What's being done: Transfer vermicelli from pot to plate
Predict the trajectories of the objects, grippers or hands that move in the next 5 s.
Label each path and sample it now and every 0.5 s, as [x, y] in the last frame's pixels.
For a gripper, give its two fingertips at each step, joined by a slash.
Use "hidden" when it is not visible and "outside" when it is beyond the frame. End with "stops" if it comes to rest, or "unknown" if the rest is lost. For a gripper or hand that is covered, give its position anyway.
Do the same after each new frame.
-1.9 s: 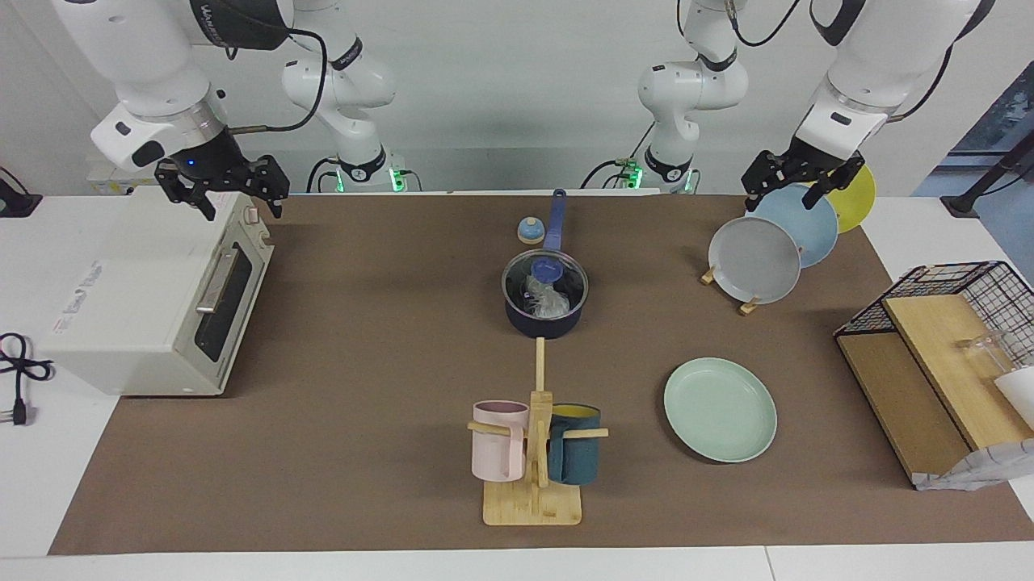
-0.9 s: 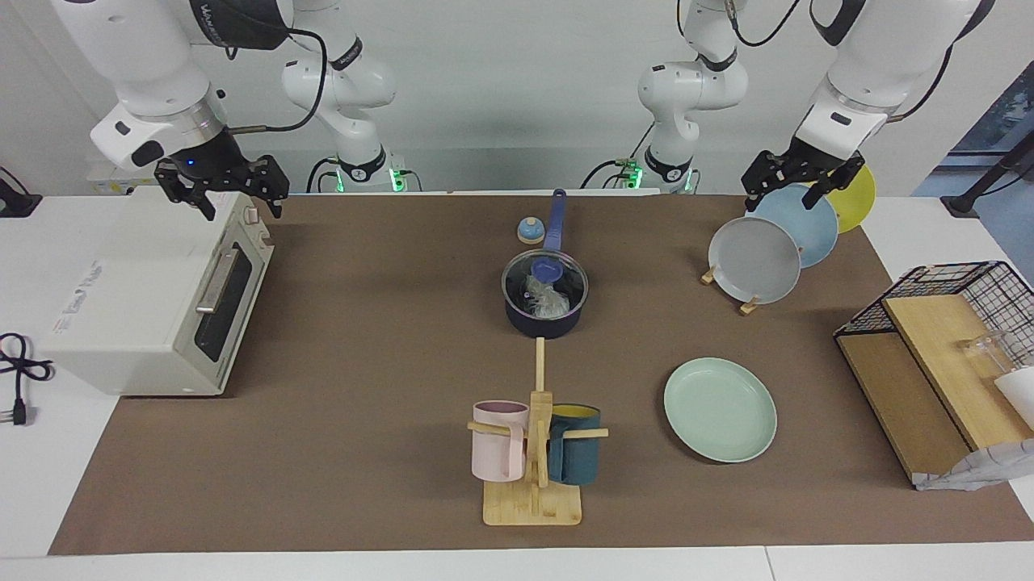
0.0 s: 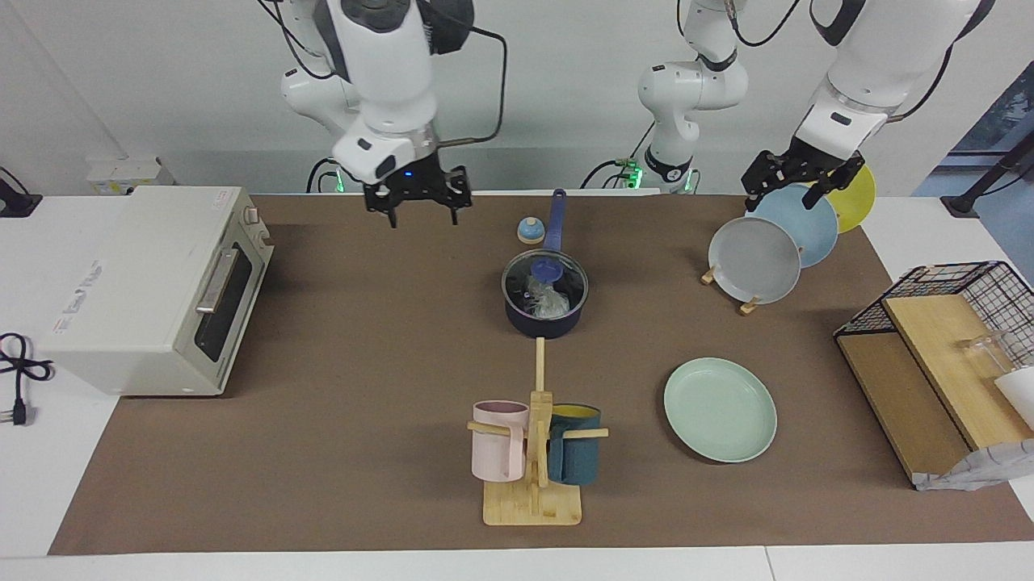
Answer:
glass lid with blue knob: [545, 284] [545, 284] [545, 284] [545, 284] [545, 284] [545, 284] [535, 287] [482, 302] [388, 336] [359, 336] [346, 335]
robot's left gripper: [754, 207]/[807, 204] [754, 207]/[807, 204] [754, 207]/[807, 204] [754, 207]/[807, 204] [754, 207]/[807, 204] [754, 207]/[807, 204] [754, 207]/[807, 204] [754, 207]/[807, 204] [750, 204]/[804, 201] [669, 207]/[722, 208] [554, 233]/[600, 235]
robot's right gripper: [385, 222]/[441, 220] [501, 261]/[552, 258] [521, 267]/[568, 262] [525, 271]/[570, 266] [525, 274]/[568, 269] [531, 276]/[562, 272] [528, 275]/[559, 271] [471, 290]/[505, 284] [352, 331]/[387, 322] [318, 333]/[350, 324] [325, 330]/[361, 320]

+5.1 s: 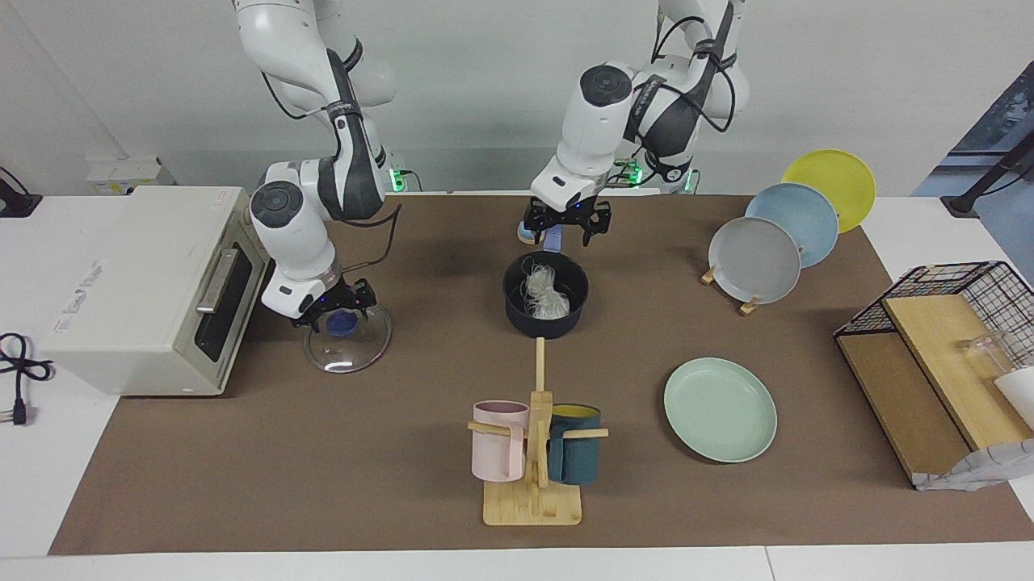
white vermicelli bundle: [546, 297] [546, 297] [546, 297] [546, 299] [546, 301] [569, 288] [669, 304] [712, 369] [719, 405] [719, 414] [717, 414]
robot's left gripper: [541, 241]/[586, 243] [523, 278]/[565, 279] [518, 288]/[559, 290] [515, 291]/[554, 294] [535, 298]/[544, 299] [564, 273]/[574, 274] [665, 281]/[676, 281] [716, 353]/[726, 353] [712, 396]/[723, 396] [710, 404]/[725, 406] [718, 350]/[767, 354]
robot's right gripper: [321, 330]/[363, 318] [295, 310]/[344, 298] [245, 256]/[303, 248] [232, 229]/[290, 223] stops

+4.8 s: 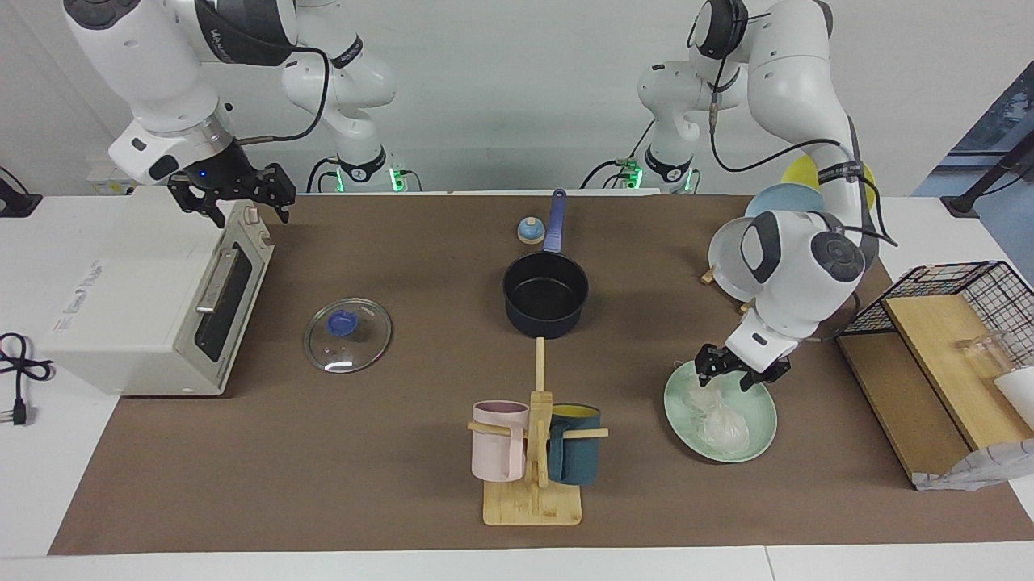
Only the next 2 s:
robot's left gripper: [706, 388]/[741, 392] [738, 305]/[791, 306] [748, 225]/[802, 226] [744, 211]/[797, 211] [752, 200]/[807, 199]

